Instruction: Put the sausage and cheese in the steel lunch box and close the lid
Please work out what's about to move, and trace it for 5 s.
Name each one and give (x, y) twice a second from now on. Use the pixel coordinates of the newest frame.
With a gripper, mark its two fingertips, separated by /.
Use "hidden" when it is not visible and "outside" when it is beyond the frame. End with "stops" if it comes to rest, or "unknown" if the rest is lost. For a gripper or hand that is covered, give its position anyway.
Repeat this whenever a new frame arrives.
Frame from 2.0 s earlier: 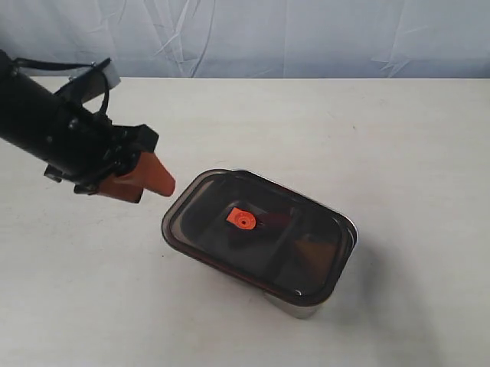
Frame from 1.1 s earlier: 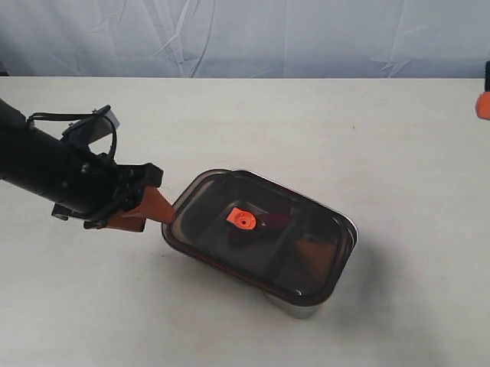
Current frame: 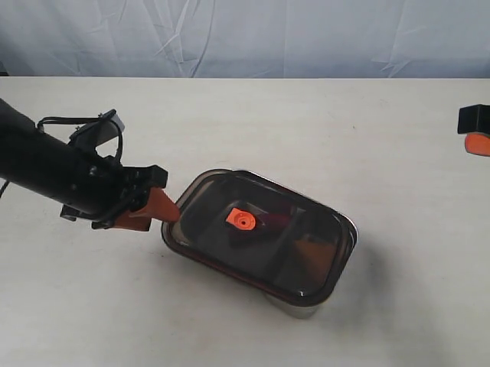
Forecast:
dark translucent lid with orange valve: (258, 236) (258, 236) (258, 236) (258, 236) (261, 237) (267, 238) stops
robot's left gripper: (154, 227)/(181, 217) (172, 220)/(197, 208) (176, 215)/(199, 203) (178, 209)/(190, 203) (187, 198)/(199, 193) (191, 200)/(204, 197) (196, 184)/(221, 177) (149, 181)/(150, 181) (130, 228)/(131, 228) (155, 243)/(155, 243) (173, 241)/(173, 241)

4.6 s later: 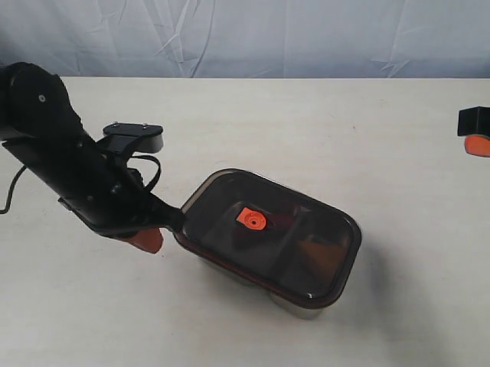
robot's left gripper: (158, 246)/(158, 246) (175, 238)/(175, 238) (177, 233)/(178, 233) (182, 248)/(182, 248) (163, 239)/(163, 239) (179, 207)/(179, 207) (188, 207)/(188, 207) (195, 194)/(195, 194) (209, 200)/(209, 200) (215, 217)/(215, 217) (215, 216)/(216, 217)
robot's right gripper: (472, 143)/(473, 143) (472, 143)/(472, 143) (472, 143)/(472, 143) (472, 143)/(472, 143) (472, 144)/(472, 144) (472, 144)/(472, 144) (472, 144)/(472, 144) (423, 147)/(424, 147) (349, 187)/(349, 187) (328, 222)/(328, 222) (317, 228)/(318, 228)

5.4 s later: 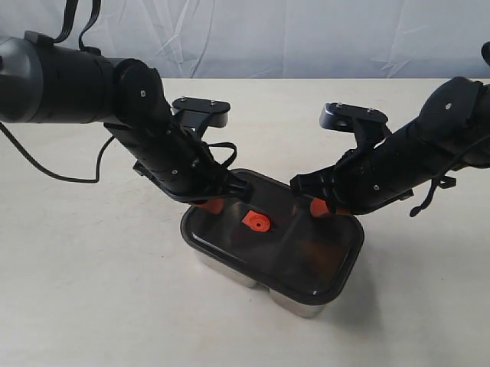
robot's left gripper: (215, 216)/(216, 217) (205, 160)/(206, 160) (129, 55)/(130, 55) (71, 169)/(71, 169) (70, 175)/(70, 175) (70, 176)/(70, 176) (70, 176)/(70, 176) (70, 176)/(70, 176) (70, 176)/(70, 176) (70, 176)/(70, 176) outside
robot's right gripper: (316, 228)/(317, 228) (337, 186)/(337, 186) outside outside outside outside outside outside outside stops

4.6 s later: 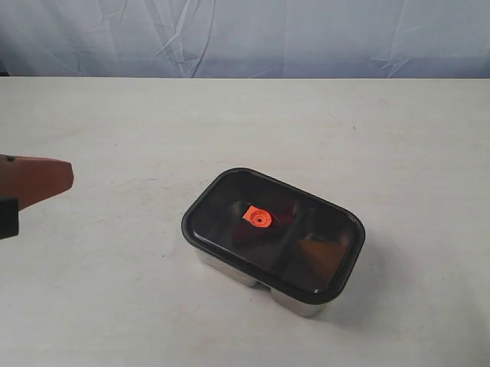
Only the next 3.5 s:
robot's left gripper: (68, 175)/(68, 175) outside outside outside outside stops

